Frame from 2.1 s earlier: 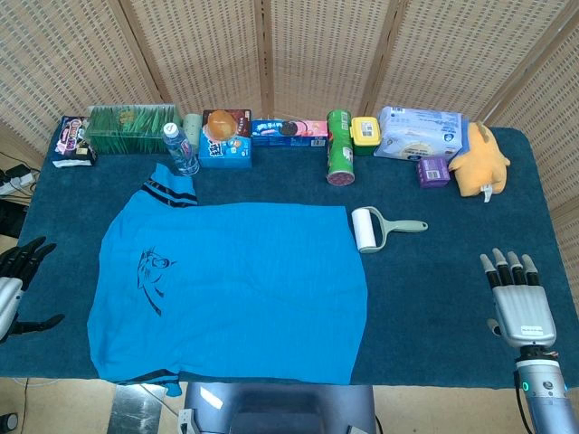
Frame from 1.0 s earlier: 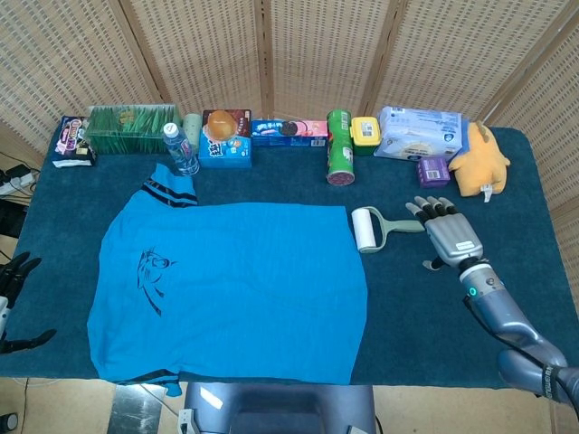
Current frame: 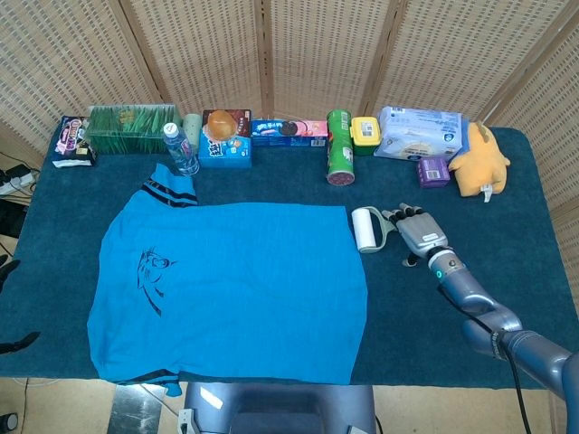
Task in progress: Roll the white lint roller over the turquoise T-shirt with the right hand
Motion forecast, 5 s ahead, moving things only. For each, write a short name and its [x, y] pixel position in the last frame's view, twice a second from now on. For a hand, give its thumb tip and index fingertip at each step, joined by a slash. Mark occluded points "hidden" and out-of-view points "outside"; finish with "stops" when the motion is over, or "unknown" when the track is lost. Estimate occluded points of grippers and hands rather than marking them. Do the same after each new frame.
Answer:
left hand: [40, 333]/[20, 261] [31, 334]/[8, 261] [30, 333]/[7, 260] [33, 331]/[11, 259] [36, 330]/[14, 258] [38, 328]/[17, 256] [37, 326]/[17, 254] [39, 325]/[19, 253] [42, 325]/[22, 253] [47, 325]/[27, 253] [52, 326]/[32, 254]
right hand: [404, 263]/[383, 212] [399, 262]/[385, 220] [396, 257]/[388, 224] [397, 249]/[390, 225] [398, 245]/[389, 224] [396, 242]/[387, 224] [393, 242]/[382, 225] [392, 242]/[380, 225] [394, 247]/[383, 225] [394, 243]/[386, 226] [396, 233]/[394, 217]

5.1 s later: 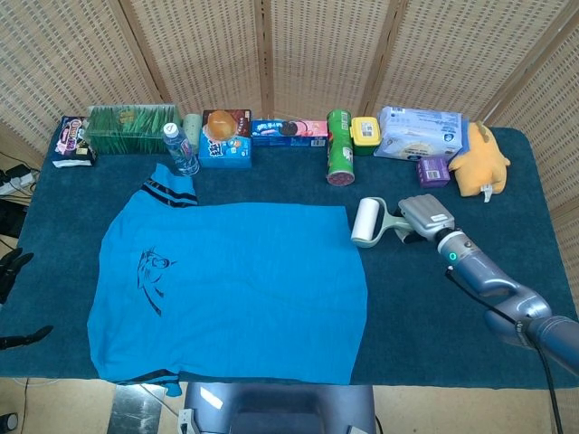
white lint roller with green handle: [383, 222] [377, 233] [350, 254] [341, 249] [343, 243] [339, 241] [329, 241] [319, 241] [314, 239] [319, 245] [332, 250]
left hand: [52, 326]/[33, 254] [61, 325]/[43, 252] [66, 325]/[48, 252] [61, 326]/[41, 255] [56, 327]/[36, 257] [57, 327]/[37, 257] [60, 327]/[39, 258] [61, 327]/[41, 258] [61, 327]/[40, 258] [61, 326]/[41, 258] [64, 325]/[45, 256]
right hand: [396, 231]/[395, 215] [393, 239]/[390, 222] [365, 256]/[356, 242] [357, 250]/[344, 237] [358, 245]/[345, 233] [352, 242]/[336, 231] [343, 239]/[325, 229] [333, 237]/[313, 229] [328, 234]/[308, 227] [332, 240]/[314, 233] [345, 245]/[327, 237]

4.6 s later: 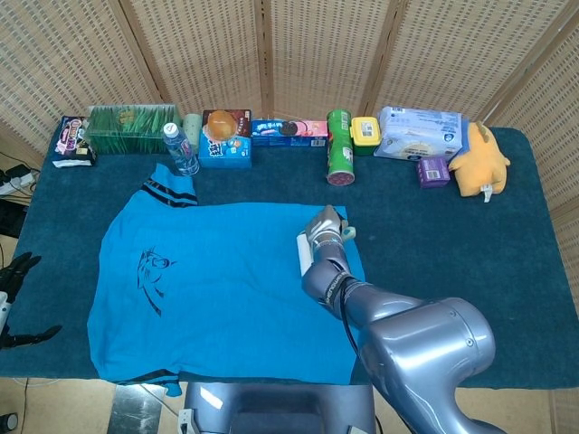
white lint roller with green handle: [320, 247] [335, 250] [311, 255] [289, 260] [275, 265] [295, 262] [347, 249] [339, 252] [304, 258] [283, 266] [292, 265]
left hand: [61, 326]/[41, 258] [64, 325]/[46, 256] [63, 325]/[45, 257] [65, 325]/[46, 257] [65, 327]/[45, 258] [70, 325]/[50, 256] [74, 322]/[58, 253] [76, 323]/[60, 254] stops
right hand: [333, 242]/[316, 234] [347, 246]/[330, 238] [326, 254]/[309, 243] [308, 262]/[289, 248] [296, 268]/[276, 252] [316, 264]/[296, 249] [368, 253]/[348, 237] [360, 255]/[340, 239] [325, 265]/[305, 245] [305, 272]/[285, 252] [312, 270]/[293, 251]

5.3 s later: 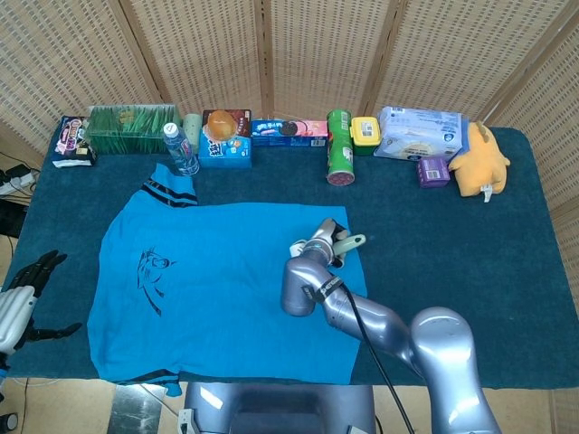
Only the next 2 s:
white lint roller with green handle: [320, 255] [364, 241] [379, 223] [388, 220] [394, 218]
left hand: [81, 324]/[67, 255] [88, 322]/[76, 251] [92, 320]/[82, 250] stops
right hand: [338, 262]/[321, 241] [380, 251]/[365, 229] [391, 231]/[377, 212] [414, 236]/[393, 209] [432, 241]/[405, 206]

